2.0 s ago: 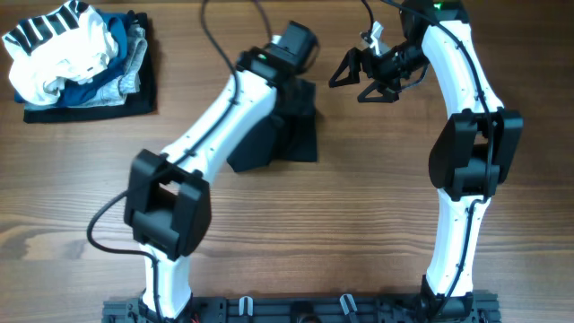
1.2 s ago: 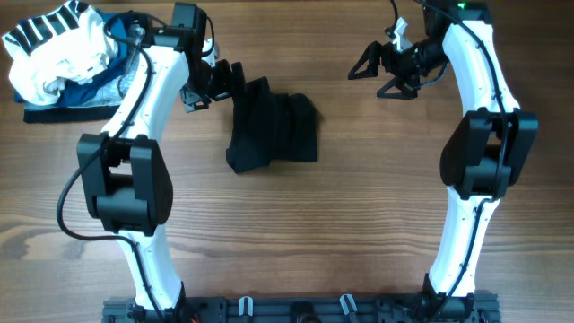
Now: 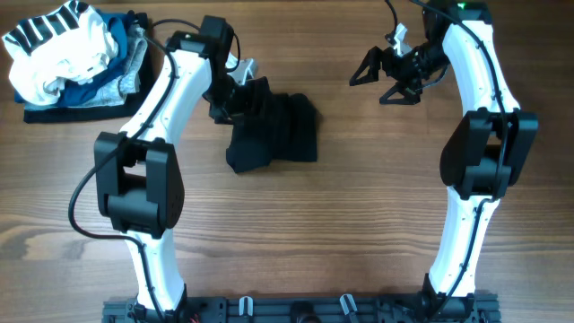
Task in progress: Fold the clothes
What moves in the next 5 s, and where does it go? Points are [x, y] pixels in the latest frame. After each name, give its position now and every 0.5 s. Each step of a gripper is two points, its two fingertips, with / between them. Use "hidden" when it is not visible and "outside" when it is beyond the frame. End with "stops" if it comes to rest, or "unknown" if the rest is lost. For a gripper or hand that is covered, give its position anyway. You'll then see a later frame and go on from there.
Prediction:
black garment: [273, 127] [282, 128] [291, 128] [291, 131] [291, 132] [290, 131] stops
robot's left gripper: [244, 122]/[271, 119] [268, 130]/[268, 130] [285, 123]/[285, 123] [262, 121]/[284, 117] [278, 132]/[301, 131] [306, 113]/[332, 115] [298, 94]/[298, 94] [285, 95]/[322, 91] [237, 86]/[280, 82] [226, 127]/[264, 117] [242, 142]/[275, 128]
robot's right gripper: [352, 83]/[380, 101] [352, 84]/[380, 102] [353, 87]/[381, 104] [354, 89]/[382, 105] [354, 89]/[383, 105] [354, 91]/[383, 106] [354, 93]/[383, 110] [354, 94]/[383, 111] [355, 94]/[384, 110] [355, 92]/[384, 108] [342, 91]/[371, 104]

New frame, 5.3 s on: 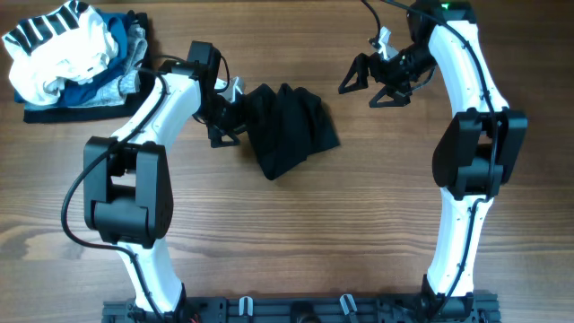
robot's left gripper: [240, 142]/[273, 127] [214, 95]/[251, 83] [221, 46]/[262, 42] [222, 48]/[264, 44] [190, 56]/[239, 55] [211, 75]/[260, 77] [255, 109]/[299, 116] [273, 132]/[309, 150] [279, 106]/[314, 125] [298, 108]/[317, 137] [317, 132]/[342, 161]
robot's right gripper: [341, 91]/[370, 104] [329, 100]/[351, 117] [304, 111]/[324, 123] [293, 115]/[308, 124] [291, 112]/[308, 124] [325, 86]/[341, 105] [369, 83]/[385, 108] [366, 90]/[383, 114] [366, 90]/[384, 114] stops

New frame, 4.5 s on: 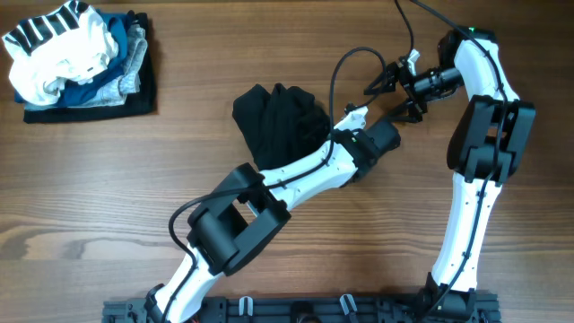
black garment: [280, 127] [280, 127] [280, 127] [271, 123] [258, 115] [257, 111] [258, 106] [246, 94] [234, 84] [213, 74] [120, 61]
robot's left gripper: [298, 108]/[317, 137] [317, 132]/[342, 161] [292, 135]/[312, 165] [268, 103]/[281, 123] [275, 115]/[275, 115] [276, 106]/[276, 107] [274, 97]/[274, 97] [251, 83]/[251, 84] [235, 71]/[236, 71] [213, 59]/[213, 59] [117, 43]/[118, 43]

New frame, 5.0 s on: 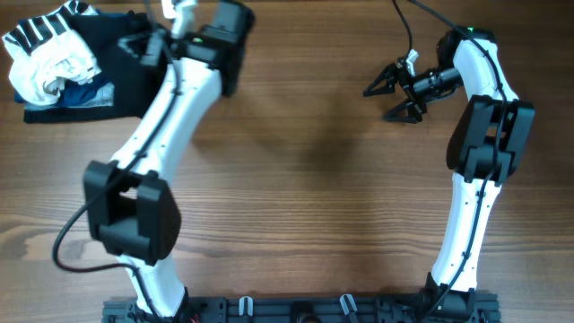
black garment: [120, 61] [89, 63] [57, 64] [31, 62] [30, 51] [46, 54] [58, 48] [68, 49] [73, 49] [73, 50] [78, 52]
robot's left gripper: [117, 43]/[118, 43] [23, 30]/[23, 30] [22, 57]/[22, 57] [9, 31]/[10, 31] outside [29, 17]/[30, 17] [91, 32]/[98, 30] [106, 31]/[144, 24] outside [44, 15]/[44, 15] [12, 98]/[12, 98]
robot's right gripper: [365, 94]/[383, 117] [360, 96]/[378, 118] [349, 102]/[369, 123] [349, 102]/[369, 123] [349, 102]/[369, 123] [349, 105]/[371, 126] [351, 109]/[373, 130] stops

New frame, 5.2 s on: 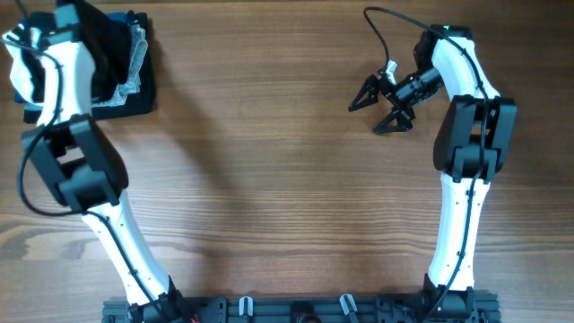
robot's left gripper: [39, 101]/[39, 101] [43, 109]/[76, 105] [13, 59]/[63, 47] [23, 47]/[79, 16] outside outside/[30, 225] outside/[38, 224] [51, 240]/[116, 208] [86, 226]/[144, 203] [86, 225]/[145, 203] [102, 97]/[142, 64]
robot's right gripper: [351, 110]/[374, 130] [351, 110]/[374, 130] [351, 110]/[374, 131] [354, 102]/[379, 118] [371, 33]/[402, 35] [376, 20]/[409, 20] [374, 21]/[407, 23] [373, 23]/[406, 25] [370, 31]/[402, 34] [381, 36]/[418, 38] [386, 35]/[425, 37]

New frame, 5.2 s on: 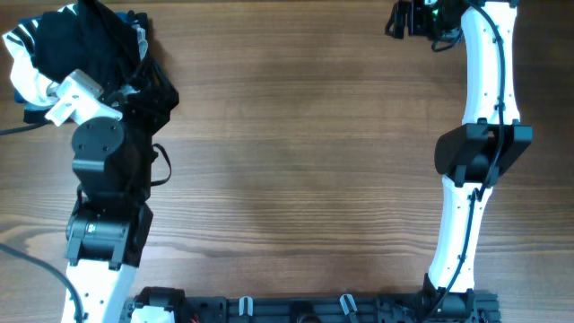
robot's left gripper: [117, 93]/[148, 58] [142, 119]/[172, 85] [154, 163]/[183, 131] [163, 216]/[191, 189] [166, 197]/[194, 177] [169, 193]/[197, 176] stops
robot's right gripper: [387, 27]/[426, 30] outside outside outside outside outside outside outside outside [421, 115]/[481, 102] [400, 154]/[449, 144]

